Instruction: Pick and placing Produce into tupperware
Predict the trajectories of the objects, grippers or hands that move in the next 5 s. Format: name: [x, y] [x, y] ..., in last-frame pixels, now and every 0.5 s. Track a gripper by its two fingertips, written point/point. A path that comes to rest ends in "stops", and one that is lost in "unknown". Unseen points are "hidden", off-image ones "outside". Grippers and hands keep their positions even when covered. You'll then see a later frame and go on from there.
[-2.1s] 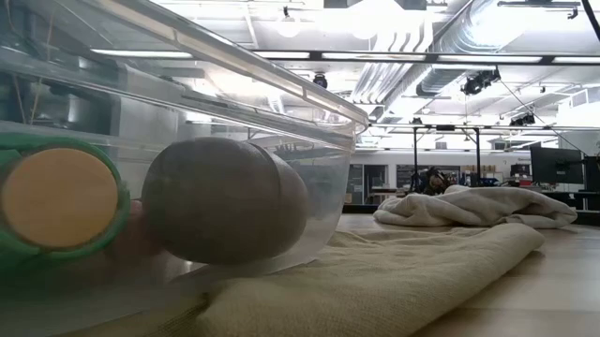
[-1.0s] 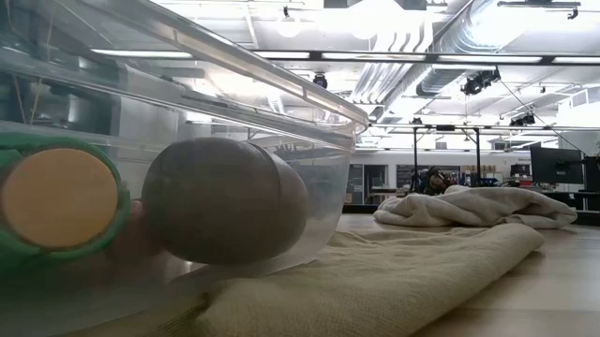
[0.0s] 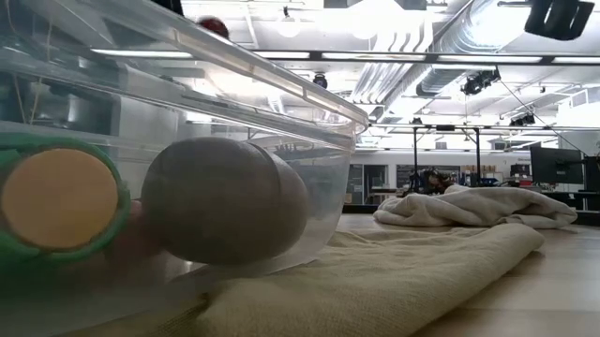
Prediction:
small red toy fruit: [211, 35] [184, 125] hidden hidden hidden hidden hidden hidden hidden hidden hidden
robot's left gripper: outside [126, 63]/[126, 63] [144, 72]/[142, 69] [183, 44]/[183, 18] [245, 36]/[257, 22] [236, 108]/[264, 96] [226, 133]/[257, 126] [202, 159]/[240, 158] [207, 193]/[246, 191] [208, 200]/[244, 199] [215, 200]/[240, 199]
robot's right gripper: outside outside outside outside outside outside/[480, 26] outside/[519, 29] outside/[544, 39] [572, 2]/[547, 44] [570, 7]/[546, 47] [567, 10]/[544, 50]

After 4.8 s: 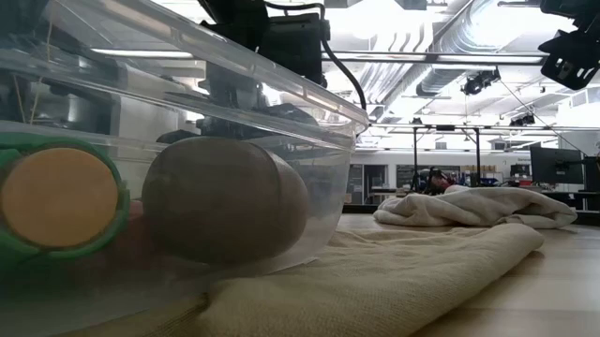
yellow toy produce: hidden hidden hidden hidden [332, 115] [334, 64] [311, 39] [321, 0] hidden hidden [172, 28]
robot's left gripper: [213, 201]/[242, 199] [219, 200]/[237, 199] [214, 199]/[232, 197] [241, 177]/[259, 170] [323, 107]/[341, 92] [336, 52]/[351, 35] [298, 40]/[308, 25] outside outside outside [181, 20]/outside
robot's right gripper: [567, 10]/[544, 50] [565, 11]/[542, 50] [564, 12]/[541, 51] [564, 12]/[541, 51] [564, 12]/[541, 51] [563, 12]/[541, 51] [532, 26]/[520, 59] [507, 29]/[502, 59] [497, 33]/[496, 62] [490, 32]/[492, 60] [482, 39]/[486, 66]

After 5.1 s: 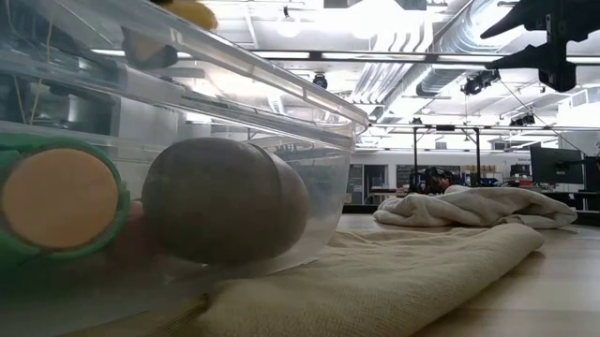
yellow toy produce: [172, 28] hidden [154, 29] [156, 39] [162, 55] [168, 66] [155, 80] [132, 156] [127, 174] stops
robot's left gripper: [175, 19]/outside outside [155, 15]/outside [173, 25]/outside [161, 41]/outside [167, 59]/[144, 14] [158, 70]/[138, 26] [148, 92]/[125, 26] [158, 26]/outside outside outside
robot's right gripper: [480, 40]/[484, 67] [477, 37]/[481, 64] [477, 37]/[481, 64] [483, 34]/[484, 63] [490, 34]/[490, 64] [505, 25]/[499, 59] [518, 20]/[509, 55] [522, 21]/[512, 57] outside/[517, 22] outside outside

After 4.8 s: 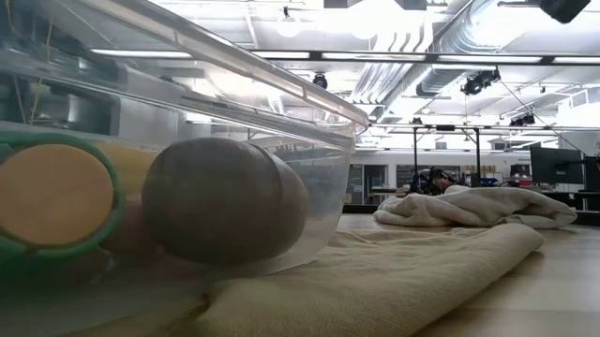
robot's left gripper: outside outside outside outside outside outside outside [127, 11]/[127, 11] [130, 29]/[130, 29] [126, 35]/[126, 35] [125, 35]/[124, 35]
robot's right gripper: outside outside outside outside outside outside outside outside [483, 16]/[483, 16] [466, 70]/[466, 70] [463, 79]/[463, 79]

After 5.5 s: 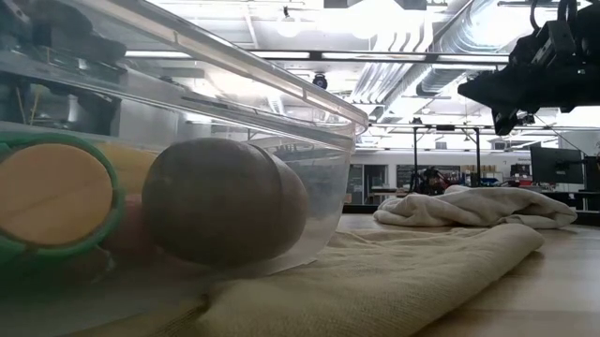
robot's left gripper: [122, 35]/[122, 35] [120, 34]/[120, 34] [129, 31]/[129, 31] [116, 5]/[116, 5] [110, 26]/[110, 26] [119, 33]/[119, 33] stops

